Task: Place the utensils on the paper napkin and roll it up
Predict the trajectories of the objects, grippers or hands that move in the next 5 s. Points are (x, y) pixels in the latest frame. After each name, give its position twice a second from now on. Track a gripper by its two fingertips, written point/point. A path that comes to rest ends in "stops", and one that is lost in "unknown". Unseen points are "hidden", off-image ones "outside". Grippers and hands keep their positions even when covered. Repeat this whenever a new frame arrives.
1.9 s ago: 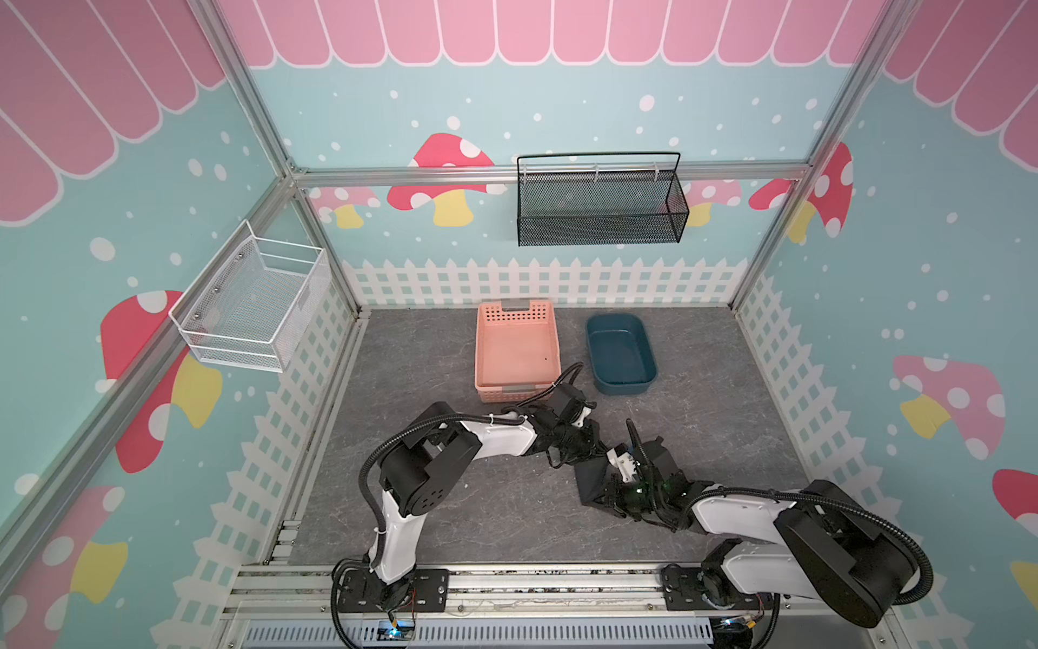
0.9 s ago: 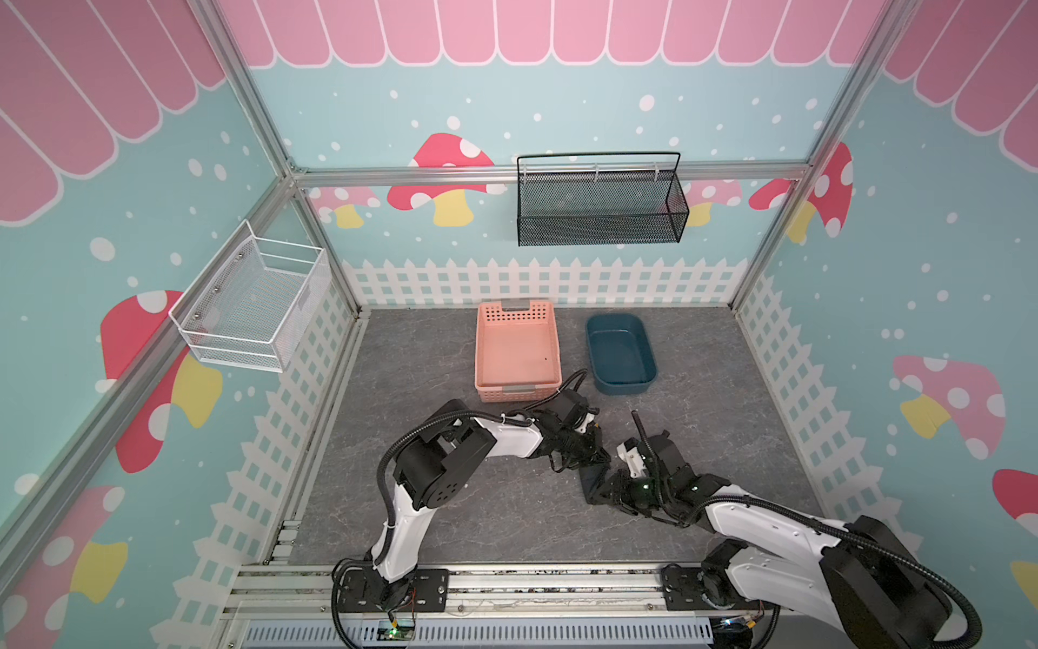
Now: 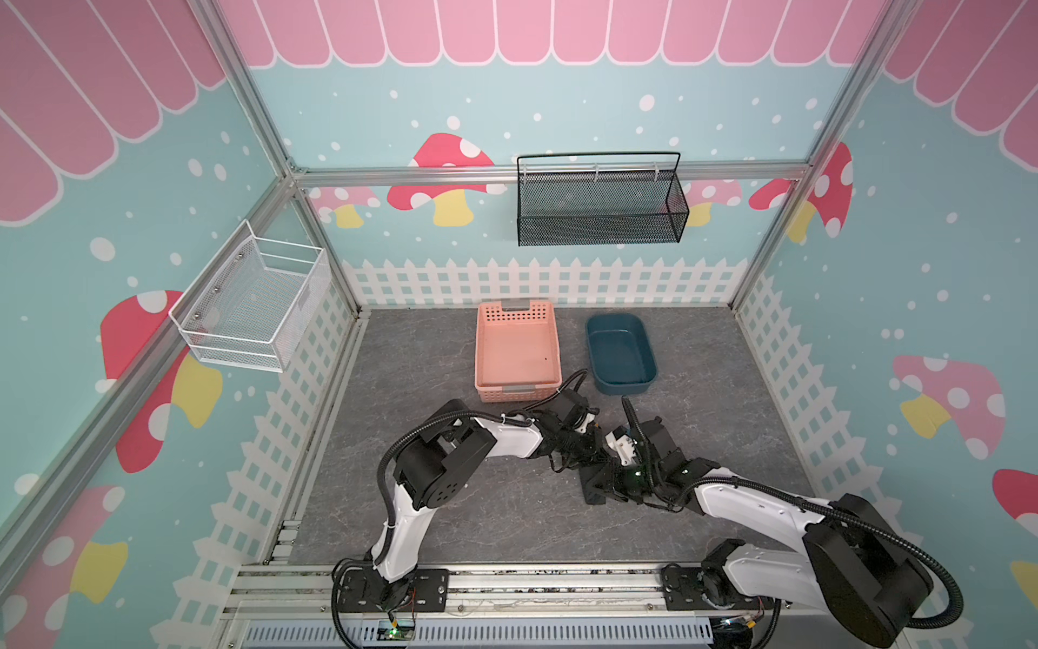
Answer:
robot's left gripper: (609, 460)/(609, 460) (609, 461)/(609, 460) (609, 461)/(609, 461) (609, 461)/(609, 461) (609, 461)/(609, 461) (609, 461)/(609, 460) (608, 461)/(609, 460) (606, 460)/(610, 459) (591, 446)/(605, 444) (587, 443)/(588, 443) (587, 456)/(587, 456)

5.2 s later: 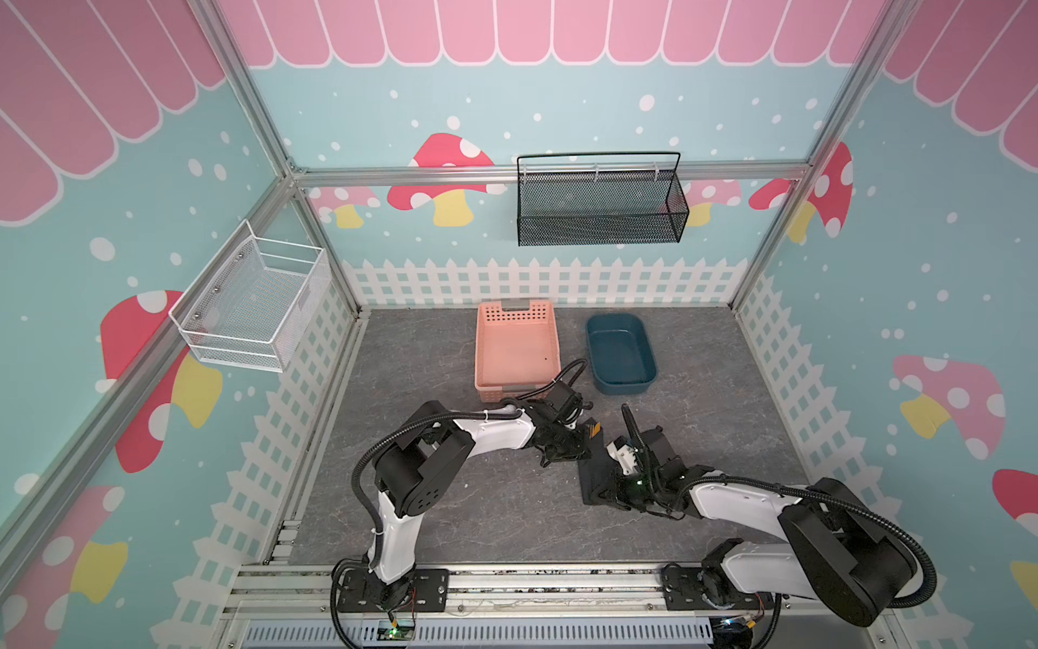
robot's right gripper: (592, 498)/(593, 498) (593, 484)/(600, 487) (605, 458)/(609, 460) (605, 468)/(606, 469) (603, 469)/(605, 470) stops

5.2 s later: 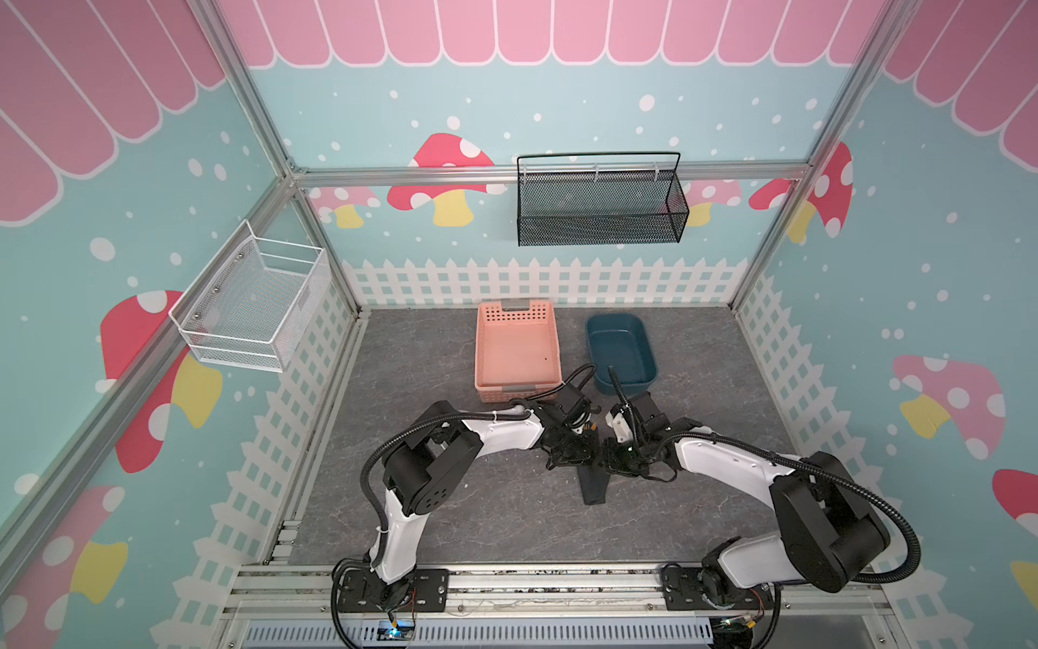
dark grey paper napkin: (594, 462) (593, 461) (592, 459) (591, 458) (589, 458) (586, 458) (582, 460) (581, 463) (581, 465) (584, 456) (590, 417)
orange plastic spoon: (592, 461) (591, 459) (591, 457) (590, 456) (587, 456) (585, 458) (581, 458) (580, 461) (581, 463) (582, 452) (586, 414)
orange plastic fork: hidden hidden hidden (591, 456) (589, 456) (586, 458) (583, 458) (581, 461) (582, 463) (584, 452) (589, 414)
yellow plastic knife: (594, 461) (594, 458) (595, 456) (595, 454) (592, 455) (588, 456) (585, 458) (584, 461) (584, 463) (587, 452) (593, 412)
robot's left gripper: (594, 463)/(595, 463) (594, 462)/(595, 462) (592, 452)/(598, 451) (569, 450)/(582, 447) (570, 464)/(584, 454) (575, 462)/(588, 449) (577, 461)/(588, 447) (579, 456)/(588, 443) (581, 453)/(586, 446) (584, 444)/(586, 440) (592, 397)/(593, 396)
robot's right gripper: (593, 466)/(605, 468) (591, 471)/(601, 473) (594, 471)/(597, 471) (599, 462)/(600, 463) (596, 465)/(596, 465) (593, 465)/(593, 466) (588, 462)/(589, 463) (587, 470)/(587, 470) (587, 470)/(587, 471) (587, 466)/(589, 468) (593, 427)/(599, 431)

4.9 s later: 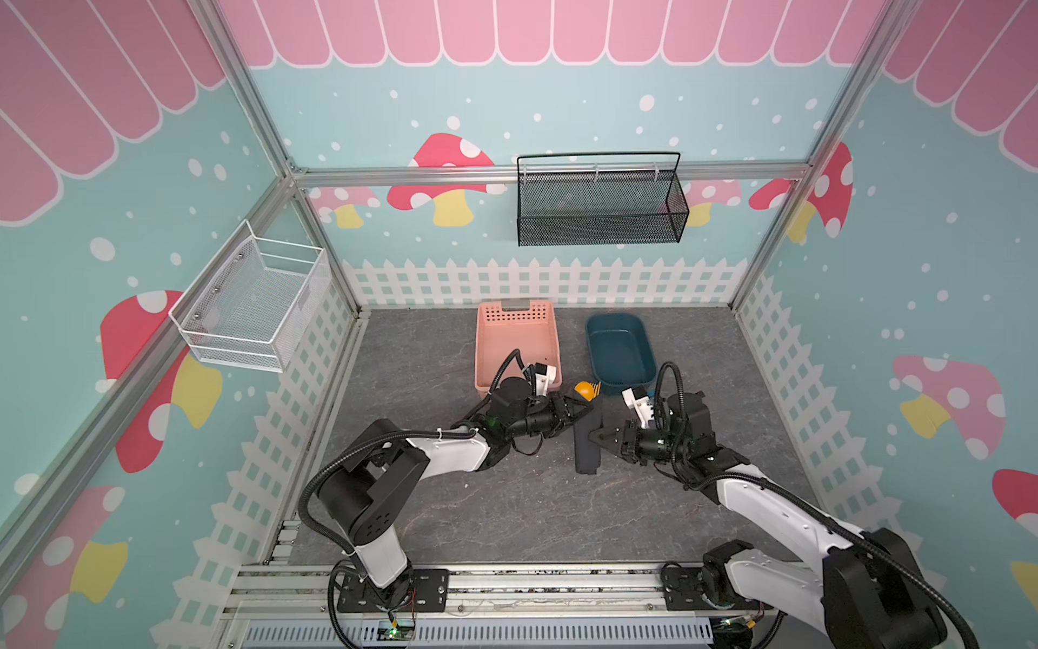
dark grey paper napkin: (589, 428) (594, 372) (588, 343) (592, 341) (595, 339) (596, 334) (604, 326) (593, 336) (585, 341) stops
orange plastic spoon: (586, 425) (587, 368) (579, 345) (580, 347) (581, 346) (582, 343) (590, 337) (581, 350) stops
orange plastic fork: (589, 425) (590, 368) (585, 344) (586, 346) (587, 344) (587, 340) (593, 334) (584, 345) stops
yellow plastic knife: (592, 423) (595, 365) (591, 339) (593, 341) (594, 340) (594, 337) (602, 330) (593, 339) (585, 345) stops
robot's left gripper: (590, 409)/(591, 407) (593, 350)/(594, 350) (585, 318)/(586, 319) (590, 324)/(591, 325) (585, 320)/(586, 322) (573, 313)/(580, 324) (577, 332)/(585, 354) (585, 341)/(592, 363) (592, 341)/(598, 357) (597, 342)/(601, 353) (600, 349)/(602, 353)
robot's right gripper: (590, 435)/(595, 440) (618, 401)/(629, 397) (618, 393)/(623, 374) (581, 391)/(581, 366) (579, 380)/(579, 369) (587, 375)/(587, 374) (599, 369)/(599, 368) (591, 379)/(591, 378) (587, 384)/(587, 383) (586, 385)/(585, 384) (598, 389)/(596, 370)

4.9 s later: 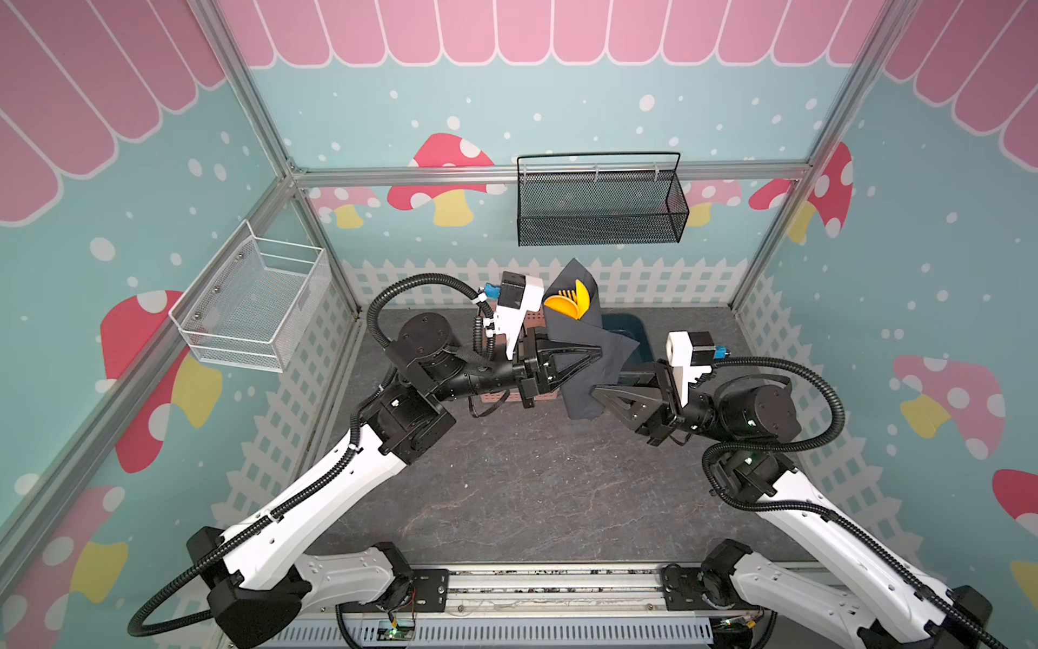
robot's right gripper: (593, 387)/(592, 374) (614, 366)/(615, 345) (618, 348)/(618, 347) (624, 349)/(624, 348) (625, 349)/(625, 348) (624, 351)/(627, 338) (634, 353)/(638, 337) (608, 361)/(613, 344) (604, 368)/(607, 351) (596, 373)/(598, 356) (592, 377)/(593, 362)

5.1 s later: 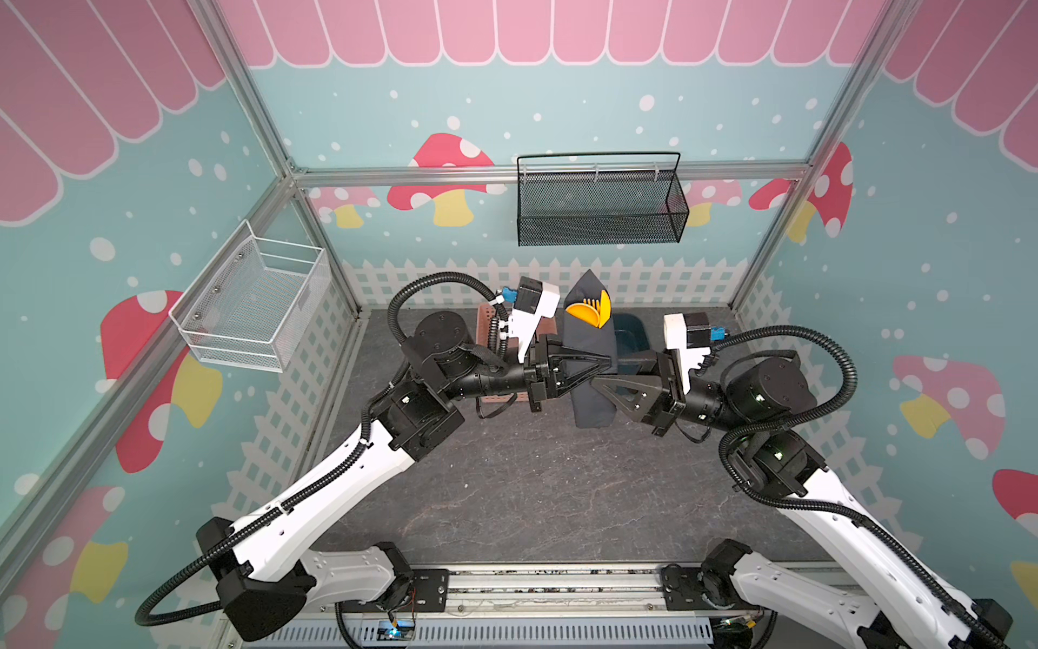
robot's left gripper: (609, 359)/(610, 362) (612, 357)/(613, 360) (610, 355)/(613, 366) (602, 353)/(608, 382) (622, 365)/(624, 385) (619, 365)/(620, 369) stops

